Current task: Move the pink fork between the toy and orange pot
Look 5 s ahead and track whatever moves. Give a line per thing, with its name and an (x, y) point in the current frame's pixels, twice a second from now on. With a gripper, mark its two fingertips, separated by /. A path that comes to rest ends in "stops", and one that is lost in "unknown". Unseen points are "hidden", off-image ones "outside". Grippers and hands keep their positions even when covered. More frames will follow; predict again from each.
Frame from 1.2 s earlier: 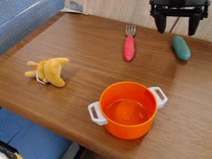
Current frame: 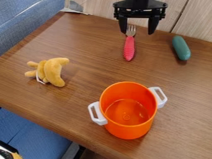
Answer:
pink-handled fork: (130, 43) (130, 43) (128, 43) (129, 43) (126, 42) (113, 47) (98, 62) (88, 74) (85, 83) stops
black robot gripper: (124, 33)/(150, 34) (119, 40)/(144, 42) (119, 44)/(136, 46) (123, 44)/(134, 45) (120, 43)/(132, 44) (108, 46)/(119, 50) (92, 61)/(103, 66) (83, 72)/(94, 75) (80, 82)/(94, 86) (77, 80)/(98, 89) (76, 71)/(99, 81)

